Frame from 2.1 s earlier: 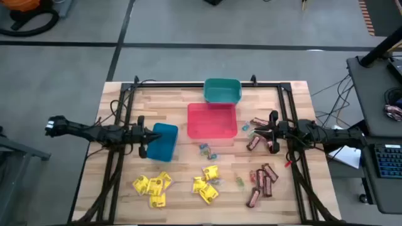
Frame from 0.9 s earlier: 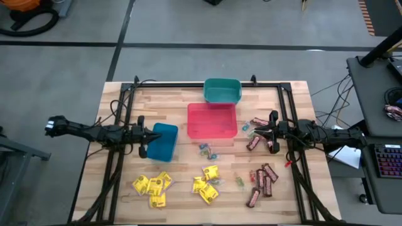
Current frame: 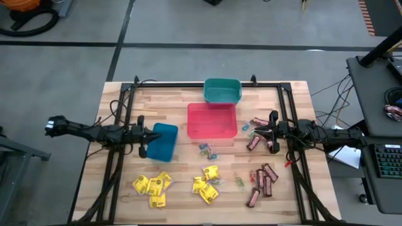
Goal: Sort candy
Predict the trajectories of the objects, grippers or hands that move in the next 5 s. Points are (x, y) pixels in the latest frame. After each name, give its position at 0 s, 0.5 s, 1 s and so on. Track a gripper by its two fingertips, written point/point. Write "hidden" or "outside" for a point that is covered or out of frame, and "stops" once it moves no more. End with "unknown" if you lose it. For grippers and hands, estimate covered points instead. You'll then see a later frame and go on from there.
yellow candy packet: (155, 186) (155, 186) (155, 186) (155, 186) (155, 186) (155, 186) hidden hidden hidden hidden (165, 162)
robot's left gripper: (162, 135)/(162, 135) (158, 128)/(158, 128) (158, 136)/(158, 136) (160, 163)/(160, 163) (151, 190)/(151, 190) (152, 186)/(154, 187) (153, 186)/(164, 191) (154, 185)/(163, 189) (158, 186)/(160, 188) (155, 184)/(155, 184) (167, 161)/(167, 161)
robot's right gripper: (253, 132)/(253, 130) (254, 130)/(253, 129) (254, 133)/(254, 133) (255, 137)/(254, 137) stops

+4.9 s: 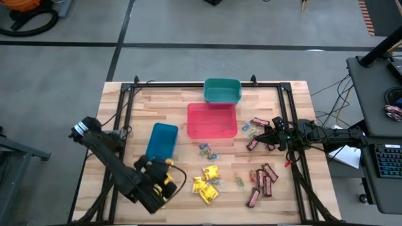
yellow candy packet: (165, 166) (164, 147) (163, 136) (166, 140) (168, 144) stops
robot's left gripper: (168, 168)/(168, 168) (164, 140)/(164, 140) (162, 138)/(163, 138) (160, 137)/(164, 139) (176, 141)/(177, 145) stops
robot's right gripper: (254, 140)/(254, 139) (254, 138)/(253, 137) (253, 131)/(253, 131) (253, 130)/(253, 130) (253, 129)/(253, 129) (252, 134)/(252, 133) (259, 138)/(259, 137) (254, 143)/(255, 139) (254, 147)/(256, 139) (253, 147)/(255, 142) (252, 144)/(252, 144)

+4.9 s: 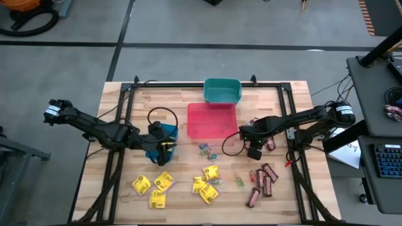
brown candy bar: (252, 143) (239, 132) (220, 118) (219, 115) hidden hidden (223, 119) stops
robot's left gripper: (175, 141)/(176, 144) (176, 140)/(176, 143) (175, 138)/(176, 141) (170, 135)/(171, 138) (169, 135)/(170, 137) (169, 135)/(170, 138) (179, 141)/(180, 144) (190, 150)/(191, 154) (198, 154)/(199, 162) (201, 153)/(203, 161) (203, 152)/(205, 159)
robot's right gripper: (253, 146)/(253, 145) (238, 133)/(238, 132) (222, 120)/(222, 119) (224, 117)/(224, 117) (227, 113)/(227, 113) (226, 114)/(227, 111) (225, 114)/(227, 112) (234, 136)/(235, 132) (235, 151)/(235, 147) (234, 155)/(234, 151) (233, 153)/(234, 150)

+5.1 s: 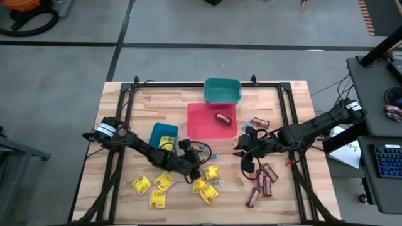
green wrapped lollipop: (207, 152) (207, 152) (207, 153) (208, 154) (209, 129) (212, 106) (217, 92) stops
robot's left gripper: (202, 151)/(205, 158) (202, 151)/(204, 156) (204, 152)/(206, 156) (206, 155)/(206, 155) (206, 127)/(206, 127) (209, 97)/(209, 97) (214, 93)/(214, 93) (214, 89)/(214, 90) (213, 92)/(214, 96) (207, 116)/(208, 120) (197, 130)/(198, 133)
robot's right gripper: (233, 153)/(234, 149) (233, 153)/(234, 149) (233, 152)/(234, 148) (233, 152)/(234, 148) (233, 152)/(234, 149) (234, 152)/(235, 148) (235, 152)/(235, 148) (235, 152)/(235, 148) (234, 151)/(235, 147) (234, 152)/(235, 151) (256, 164)/(257, 163)

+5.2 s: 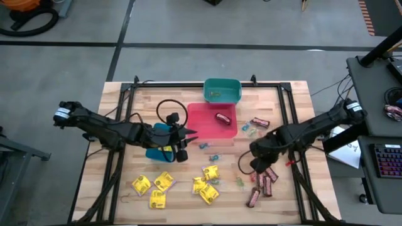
brown candy bar: (270, 173) (270, 173) (270, 173) (270, 173) (271, 171) (271, 169) hidden hidden hidden hidden (219, 126)
robot's left gripper: (197, 132)/(198, 136) (196, 132)/(197, 136) (196, 133)/(197, 136) (196, 133)/(197, 136) (196, 134)/(197, 137) (196, 134)/(197, 137) (186, 139)/(187, 142) (181, 150)/(181, 153) (178, 152)/(179, 155) stops
robot's right gripper: (264, 169)/(265, 167) (271, 174)/(275, 171) (268, 172)/(274, 168) (267, 175)/(272, 170) (269, 174)/(271, 172) (269, 161)/(270, 159) (235, 131)/(236, 129) (213, 115)/(214, 113) (221, 118)/(221, 116) stops

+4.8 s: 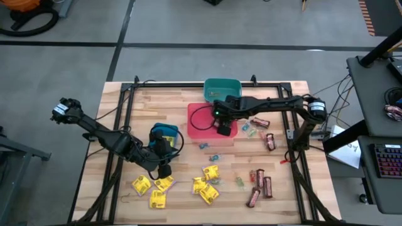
robot's left gripper: (178, 151)/(179, 154) (175, 163)/(175, 166) (160, 195)/(160, 198) (160, 184)/(162, 188) (163, 179)/(169, 187) (165, 179)/(170, 186) (168, 182)/(170, 184) (169, 185)/(169, 185) (171, 180)/(171, 180) (168, 144)/(168, 144) (162, 134)/(162, 134)
robot's right gripper: (221, 120)/(223, 114) (223, 130)/(224, 124) (227, 145)/(227, 139) (227, 146)/(227, 140) (229, 149)/(229, 142) stops

